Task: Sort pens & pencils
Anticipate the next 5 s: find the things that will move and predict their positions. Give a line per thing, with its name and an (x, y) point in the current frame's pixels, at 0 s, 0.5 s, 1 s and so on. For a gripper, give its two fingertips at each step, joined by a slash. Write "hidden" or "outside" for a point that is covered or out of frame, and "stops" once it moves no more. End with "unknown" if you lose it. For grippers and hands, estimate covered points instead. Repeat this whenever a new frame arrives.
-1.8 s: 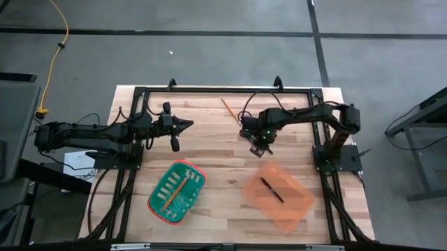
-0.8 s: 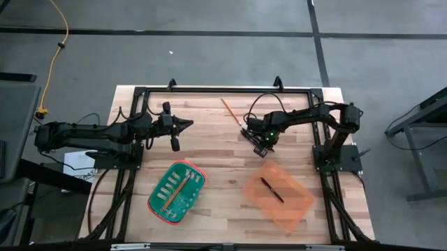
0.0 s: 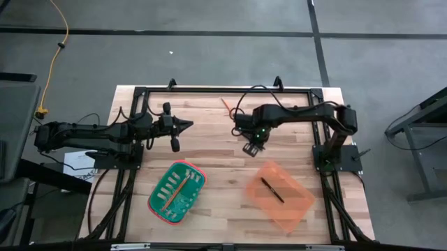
black pen: (254, 139) (263, 163) (271, 187) (272, 193) stops
robot's right gripper: (258, 144)/(258, 144) (266, 166)/(267, 165) (276, 191)/(276, 191) (276, 200)/(276, 199) (275, 196)/(278, 192) (258, 165)/(261, 161) (252, 139)/(255, 135) (250, 137)/(253, 132) (250, 138)/(254, 134) (252, 138)/(254, 137) (255, 137)/(255, 136)

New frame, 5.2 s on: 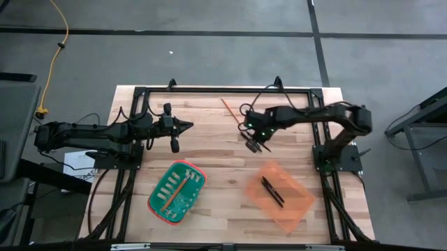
black pen: (260, 142) (270, 170) (287, 191) (285, 190) stops
black pen: (251, 142) (251, 142) (251, 142) (251, 142) (251, 142) (251, 142) (251, 142) (251, 142) (252, 140) (252, 140) (254, 153)
robot's right gripper: (256, 140)/(257, 140) (266, 168)/(266, 167) (284, 188)/(284, 187) (283, 186)/(283, 186) (280, 184)/(283, 182) (265, 164)/(267, 162) (256, 147)/(259, 144) (253, 146)/(257, 141) (255, 146)/(256, 144) (255, 144)/(255, 144) (256, 156)/(256, 156)

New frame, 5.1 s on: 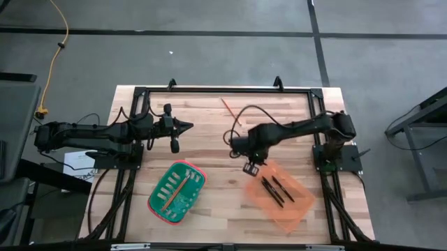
black pen: (254, 156) (266, 174) (278, 191) stops
robot's right gripper: (258, 160)/(258, 160) (274, 183)/(274, 183) (280, 197)/(280, 197) (282, 195)/(282, 195) (278, 190)/(282, 187) (254, 159)/(257, 156) (238, 129)/(241, 126) (232, 116)/(234, 113) (235, 120)/(237, 118) (237, 119)/(237, 119) (233, 120)/(233, 120)

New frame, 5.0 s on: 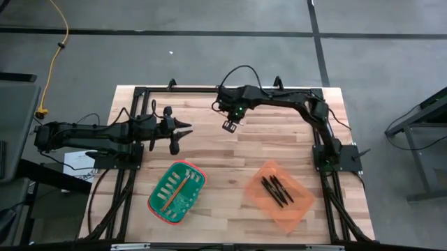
orange pencil: (229, 118) (219, 121) (215, 123) (212, 124) (209, 125) (209, 125) (209, 127) (209, 128) (209, 130) (207, 135) (200, 147)
robot's left gripper: (192, 126)/(193, 130) (192, 123)/(194, 130) (193, 118)/(195, 125) (204, 121)/(204, 128) (208, 121)/(207, 128) (216, 120)/(216, 127) (216, 122)/(216, 123) (216, 124)/(216, 124) (217, 125)/(217, 126) (217, 129)/(217, 130) (210, 142)/(210, 143)
robot's right gripper: (233, 120)/(233, 120) (226, 127)/(226, 127) (216, 126)/(216, 126) (211, 129)/(211, 129) (211, 128)/(211, 128) (211, 129)/(211, 129) (211, 129)/(211, 129) (211, 131)/(212, 128) (212, 136)/(213, 127) (224, 142)/(225, 133) (234, 130)/(237, 122)

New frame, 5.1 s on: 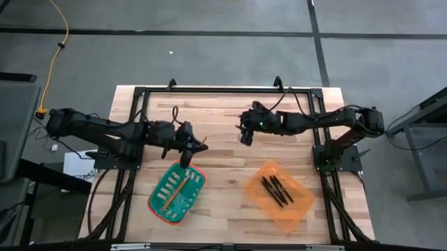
orange pencil: (199, 149) (186, 169) (178, 179) (181, 173) (183, 166) (180, 177) (174, 194) (172, 197) (172, 199) (174, 202) (175, 204)
robot's left gripper: (208, 147)/(208, 147) (195, 169)/(195, 170) (189, 177)/(189, 178) (190, 174)/(190, 174) (196, 155)/(197, 156) (192, 172)/(192, 172) (185, 186)/(185, 187) (180, 193)/(180, 193) (179, 191)/(180, 194) (175, 184)/(178, 191) (189, 173)/(191, 179)
robot's right gripper: (235, 126)/(238, 118) (239, 115)/(243, 108) (237, 117)/(241, 109) (231, 125)/(233, 116) (226, 137)/(226, 128) (228, 138)/(228, 128) (229, 138)/(229, 129) (228, 138)/(229, 129) (228, 138)/(228, 129) (229, 138)/(229, 129) (234, 137)/(234, 128)

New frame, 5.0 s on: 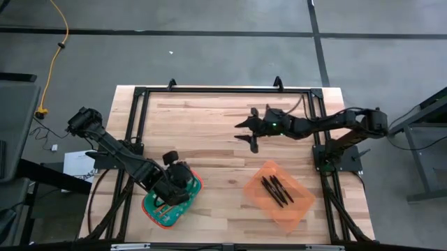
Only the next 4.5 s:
robot's left gripper: (189, 173)/(191, 179) (193, 160)/(194, 164) (184, 145)/(185, 149) (183, 146)/(183, 149) (172, 141)/(172, 145) (175, 135)/(175, 138) (180, 130)/(180, 134) (177, 131)/(177, 134) stops
robot's right gripper: (234, 137)/(234, 128) (253, 135)/(253, 126) (271, 128)/(271, 120) (278, 126)/(280, 118) (287, 127)/(289, 118) (291, 121)/(293, 113) (288, 120)/(291, 112) (284, 123)/(287, 116) stops

